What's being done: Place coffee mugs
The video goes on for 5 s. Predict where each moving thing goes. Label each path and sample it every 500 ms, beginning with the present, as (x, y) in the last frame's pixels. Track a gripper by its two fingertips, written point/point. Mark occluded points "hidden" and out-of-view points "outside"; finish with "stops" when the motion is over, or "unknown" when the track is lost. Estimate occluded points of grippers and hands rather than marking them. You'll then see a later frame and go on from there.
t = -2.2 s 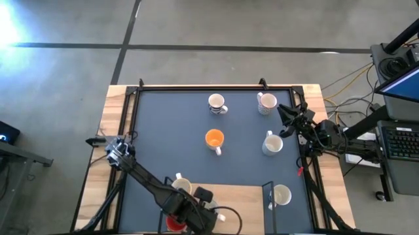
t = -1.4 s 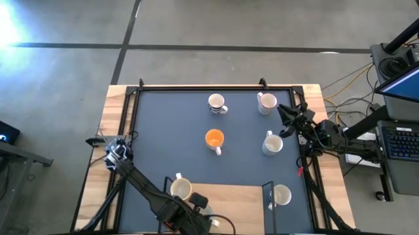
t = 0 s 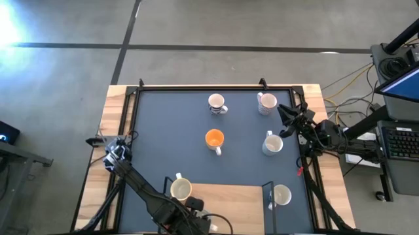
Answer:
white mug with orange interior: (215, 140) (215, 140) (215, 140) (215, 140) hidden (214, 139) (211, 135) stops
robot's left gripper: (197, 233)/(197, 234) (205, 220)/(205, 221) (211, 195)/(211, 196) (214, 162)/(212, 170) (214, 145)/(212, 151) (216, 144)/(216, 149) (216, 140)/(216, 141) (214, 135)/(214, 135) (213, 136)/(216, 137) (209, 134)/(211, 140) (207, 137)/(206, 143)

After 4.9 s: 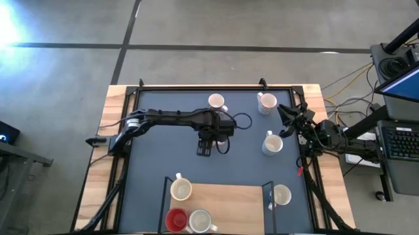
white mug with orange interior: (211, 134) hidden hidden (206, 139) (208, 140) (209, 141) (209, 141) (209, 145) (207, 154) (205, 164) (204, 174)
robot's left gripper: (207, 137)/(206, 143) (208, 140)/(207, 145) (210, 146)/(210, 146) (212, 144)/(213, 144) (212, 141)/(215, 144) (211, 141)/(214, 147) (208, 144)/(209, 150) (210, 149)/(210, 149) (210, 158)/(210, 158) (213, 169)/(214, 169) (210, 186)/(210, 186)

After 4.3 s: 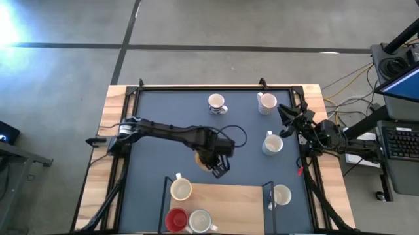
white mug with orange interior: (206, 160) (205, 170) (204, 180) (203, 189) (202, 191) stops
robot's left gripper: (212, 165)/(212, 165) (213, 179)/(213, 179) (206, 194)/(206, 195) (209, 200)/(209, 200) (207, 199)/(207, 199) (207, 201)/(207, 201) (207, 203)/(208, 204) (206, 205)/(207, 206) (206, 205)/(207, 206) (207, 204)/(208, 206) (206, 197)/(209, 201)

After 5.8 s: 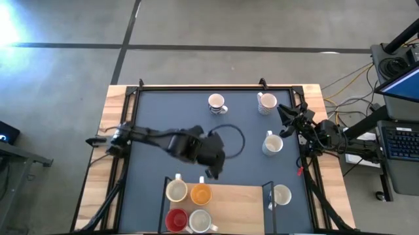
tall white mug: (272, 144) (272, 144) (272, 144) (272, 144) (272, 144) (272, 144) (272, 144) (269, 144) (257, 140) (251, 141) (248, 143)
robot's left gripper: (213, 149)/(215, 153) (206, 122)/(207, 126) (186, 103)/(188, 107) (196, 108)/(198, 110) (190, 109)/(191, 112) (188, 117)/(190, 121) (192, 129)/(193, 132) (193, 129)/(193, 133) (194, 128)/(195, 131) (193, 132)/(194, 135) (193, 132)/(193, 135)
robot's right gripper: (278, 107)/(279, 106) (278, 107)/(279, 106) (280, 106)/(281, 104) (278, 102)/(279, 102) (279, 121)/(281, 121) (275, 134)/(277, 134) (274, 138)/(275, 137) (271, 139)/(272, 139) (254, 132)/(254, 132) (243, 137)/(243, 137) (238, 139)/(238, 138)

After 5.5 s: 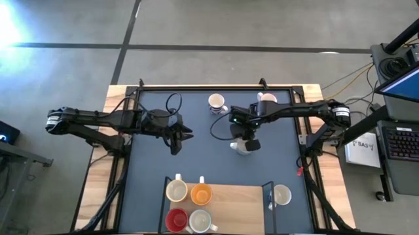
tall white mug: (244, 144) (244, 144) (244, 144) (244, 144) (245, 144) (247, 144) (245, 145) (244, 145) (243, 146) (238, 156) (235, 172)
robot's left gripper: (193, 132)/(193, 136) (193, 133)/(193, 137) (192, 137)/(192, 140) (187, 137)/(187, 140) (165, 128)/(165, 132) (163, 126)/(164, 130) (163, 126)/(164, 129) (163, 125)/(164, 129) (163, 125)/(164, 129) (166, 126)/(167, 130) (168, 128)/(169, 130)
robot's right gripper: (236, 137)/(236, 136) (240, 136)/(241, 135) (252, 137)/(252, 136) (251, 138)/(252, 138) (245, 141)/(250, 140) (245, 144)/(249, 142) (237, 143)/(241, 141) (248, 145)/(252, 144) (244, 147)/(246, 146) (239, 152)/(240, 151) (235, 163)/(236, 163)

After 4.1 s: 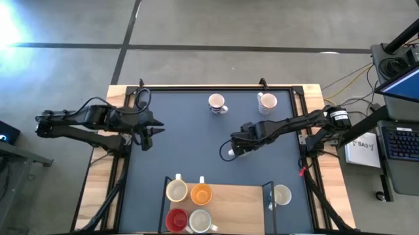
tall white mug: (242, 147) (237, 159) (235, 176) (230, 194) (226, 208) (224, 217) (224, 220) stops
robot's right gripper: (243, 147)/(245, 146) (237, 153)/(237, 153) (236, 169)/(237, 169) (232, 188)/(233, 188) (229, 201)/(229, 200) (223, 209)/(223, 208) (227, 215)/(227, 214) stops

